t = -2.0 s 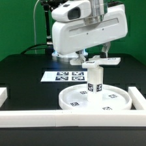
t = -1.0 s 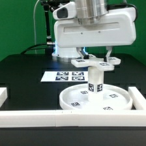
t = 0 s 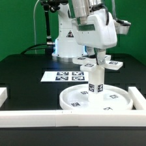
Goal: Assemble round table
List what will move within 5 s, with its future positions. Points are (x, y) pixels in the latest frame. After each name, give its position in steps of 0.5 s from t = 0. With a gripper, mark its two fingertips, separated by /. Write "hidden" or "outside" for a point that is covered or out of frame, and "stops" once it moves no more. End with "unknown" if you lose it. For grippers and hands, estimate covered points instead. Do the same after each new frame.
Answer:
gripper: (94, 62)/(101, 64) (98, 62)/(95, 64) (101, 60)/(97, 63) (103, 50)/(103, 53) (99, 51)/(116, 51) (97, 52)/(119, 50) (95, 53)/(119, 49) (95, 56)/(113, 50) (96, 58)/(102, 53) (93, 63)/(97, 57) (92, 64)/(98, 58)

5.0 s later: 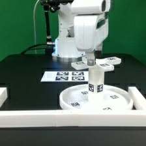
gripper: (92, 64)/(98, 58) (92, 66)/(98, 59) (92, 67)/(98, 60) (92, 67)/(99, 60) (93, 68)/(100, 60) (93, 66)/(99, 62) (89, 66)/(100, 62) (87, 66)/(103, 63) (86, 65)/(103, 64) (90, 65)/(104, 65) (92, 64)/(101, 66)

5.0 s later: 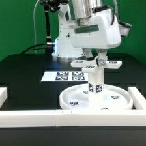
gripper: (92, 64)/(101, 66) (97, 64)/(96, 66) (99, 64)/(94, 66) (101, 54)/(97, 57) (100, 53)/(102, 54) (96, 53)/(113, 52) (91, 54)/(115, 51) (90, 54)/(114, 50) (91, 57)/(108, 52) (92, 59)/(102, 53) (93, 64)/(101, 58)

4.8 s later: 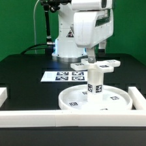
gripper: (93, 61)/(101, 56) (92, 68)/(99, 62) (94, 69)/(99, 64) (91, 69)/(98, 64) (87, 69)/(101, 65) (86, 68)/(103, 66) (89, 67)/(105, 67) (90, 67)/(104, 68) (94, 67)/(100, 69) (97, 67)/(96, 69) (98, 62)/(98, 65)

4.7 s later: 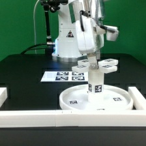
gripper: (97, 67)/(95, 69) (98, 56)/(99, 59) (96, 58)/(102, 60) (91, 58)/(111, 57) (88, 58)/(113, 55) (88, 59)/(112, 55) (90, 60)/(107, 56) (93, 61)/(102, 57) (96, 63)/(97, 58) (96, 67)/(98, 62) (96, 69)/(98, 64)

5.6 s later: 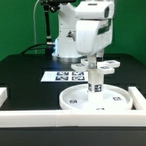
gripper: (94, 68)/(98, 64) (90, 67)/(103, 65) (88, 67)/(104, 65) (88, 66)/(105, 66) (89, 66)/(104, 66) (94, 65)/(102, 66) (96, 65)/(99, 67) (100, 65)/(95, 67) (103, 65)/(93, 67) (105, 65)/(90, 67) (108, 50)/(92, 51)

